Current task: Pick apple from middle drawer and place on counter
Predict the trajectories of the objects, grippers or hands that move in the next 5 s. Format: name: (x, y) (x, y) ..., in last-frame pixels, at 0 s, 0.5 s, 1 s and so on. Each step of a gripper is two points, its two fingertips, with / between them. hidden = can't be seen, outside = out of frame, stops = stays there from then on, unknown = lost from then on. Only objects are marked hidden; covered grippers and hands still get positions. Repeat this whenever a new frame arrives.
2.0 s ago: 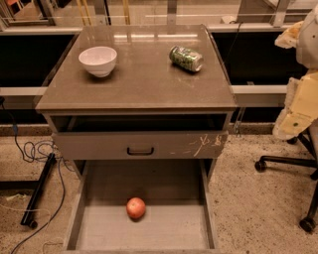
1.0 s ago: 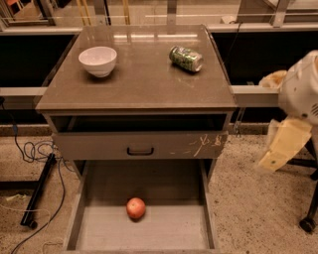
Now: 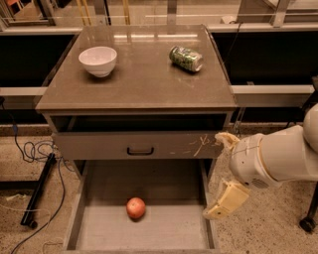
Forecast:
robot gripper: (216, 136)/(204, 215) (212, 139)/(200, 216) (197, 147)/(184, 218) (181, 157)/(169, 222) (171, 168)/(160, 230) (168, 171)/(157, 231) (160, 178)/(148, 233) (154, 183)/(142, 235) (146, 189)/(135, 238) (142, 187)/(129, 235) (142, 187)/(128, 234)

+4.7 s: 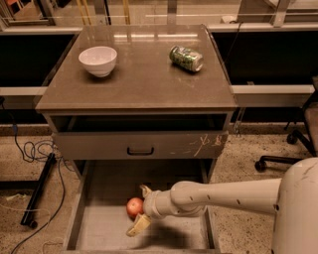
red apple: (136, 208) (136, 208) (136, 208) (136, 208) (135, 209) (135, 209) (135, 209) (137, 206) (144, 197) (151, 188) (153, 187)
robot gripper: (141, 186)/(127, 234) (142, 187)/(128, 234) (144, 188)/(129, 233) (140, 193)/(129, 226) (138, 197)/(129, 220) (138, 197)/(129, 220) (137, 197)/(129, 220) (138, 194)/(131, 218) (144, 184)/(138, 209) (151, 174)/(145, 201) (153, 173)/(147, 200)

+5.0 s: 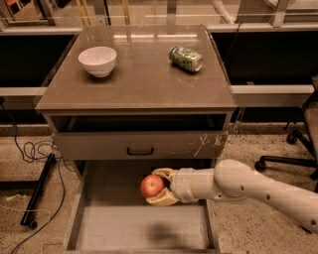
red apple: (153, 187) (153, 184) (154, 166) (156, 141) (159, 118) (159, 112) (158, 91) (155, 74) (151, 68) (149, 73) (148, 74)
robot gripper: (153, 173)/(147, 200) (152, 170)/(147, 198) (153, 152)/(148, 180) (155, 126)/(151, 156) (157, 102)/(154, 131) (157, 97)/(153, 126) (156, 76)/(152, 105) (154, 59)/(150, 87) (151, 55)/(147, 80) (149, 60)/(145, 85) (149, 62)/(144, 86)

